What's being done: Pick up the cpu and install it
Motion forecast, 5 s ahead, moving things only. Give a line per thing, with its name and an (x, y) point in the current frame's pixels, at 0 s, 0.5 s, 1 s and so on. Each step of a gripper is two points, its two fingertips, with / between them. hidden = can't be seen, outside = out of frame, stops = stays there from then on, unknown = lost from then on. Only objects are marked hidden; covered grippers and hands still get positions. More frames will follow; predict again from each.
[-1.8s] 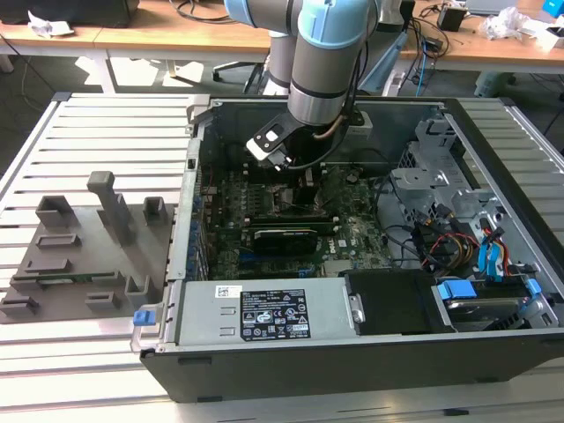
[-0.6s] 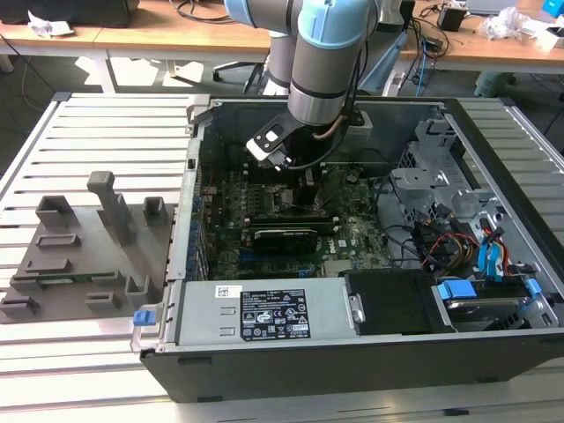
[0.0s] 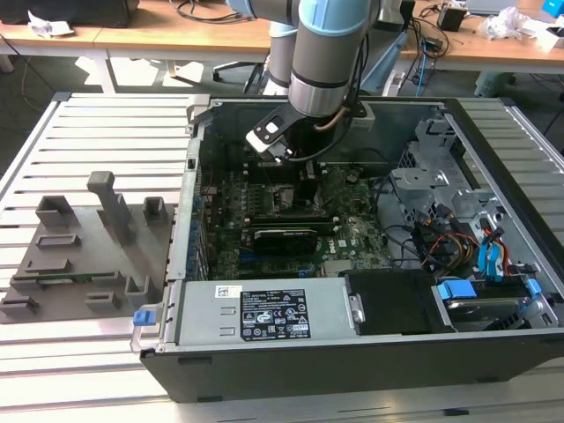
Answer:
gripper: (298, 205)/(294, 186) (296, 199)/(295, 192) (295, 196)/(295, 196) (295, 198)/(295, 198) (300, 199)/(300, 198) (302, 192)/(302, 192) (303, 189)/(303, 189) (304, 184)/(303, 184) (304, 180)/(304, 179) (305, 173)/(305, 172) (307, 165)/(307, 165)

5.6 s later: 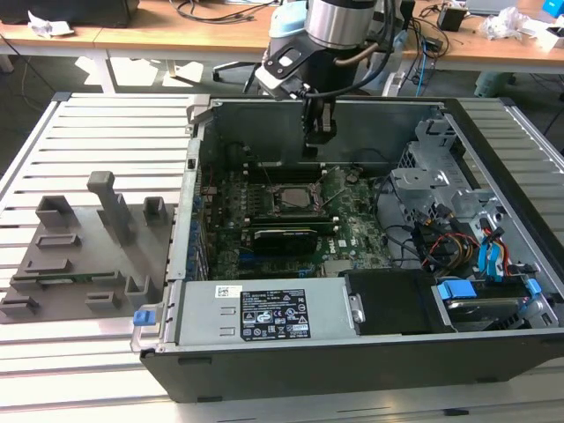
gripper: (308, 156)/(308, 155) (308, 155)/(308, 155) (308, 155)/(308, 155) (308, 155)/(308, 155) (316, 155)/(316, 155) (325, 155)/(325, 155) (341, 155)/(341, 155) (355, 156)/(355, 156) (355, 161)/(355, 161) (356, 166)/(356, 166) (356, 171)/(356, 171)

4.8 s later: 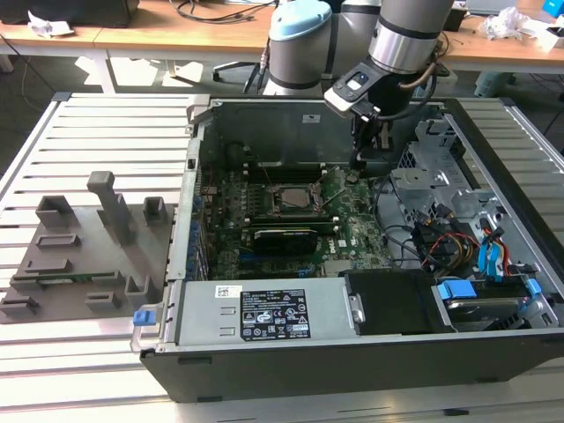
metal CPU socket load plate: (330, 186) (330, 186) (329, 186) (326, 184) (324, 183) (322, 182) (320, 182) (318, 182) (311, 186) (296, 197) (296, 197)
gripper: (356, 169)/(356, 169) (355, 175)/(354, 174) (351, 179)/(351, 179) (344, 180)/(344, 180) (338, 180)/(338, 180) (334, 180)/(334, 180) (330, 180)/(330, 180) (327, 181)/(327, 180) (325, 181)/(325, 180) (323, 181)/(323, 180) (320, 181)/(320, 181)

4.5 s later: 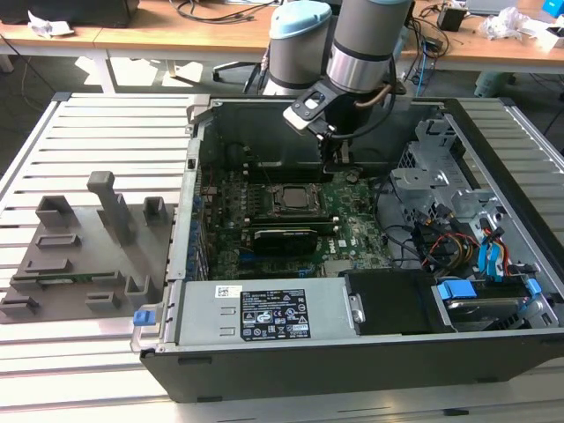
gripper: (323, 181)/(323, 180) (320, 181)/(320, 181) (313, 185)/(313, 185) (300, 190)/(300, 189) (290, 196)/(289, 195) (284, 199)/(284, 198) (283, 200)/(283, 199) (289, 200)/(289, 200) (301, 197)/(301, 197) (303, 191)/(303, 191) (304, 179)/(304, 179)

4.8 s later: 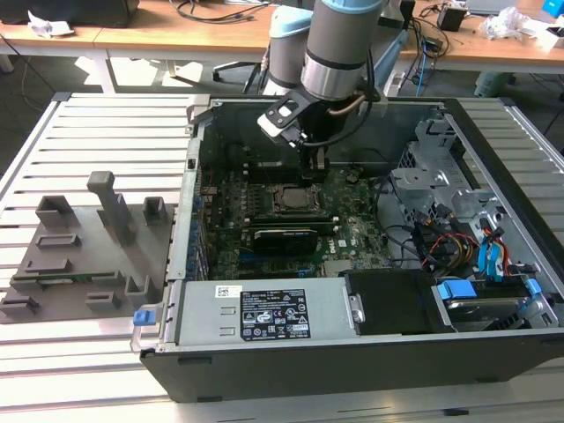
gripper: (304, 183)/(304, 183) (305, 173)/(305, 172) (307, 164)/(307, 164) (307, 160)/(307, 159) (303, 160)/(303, 159) stops

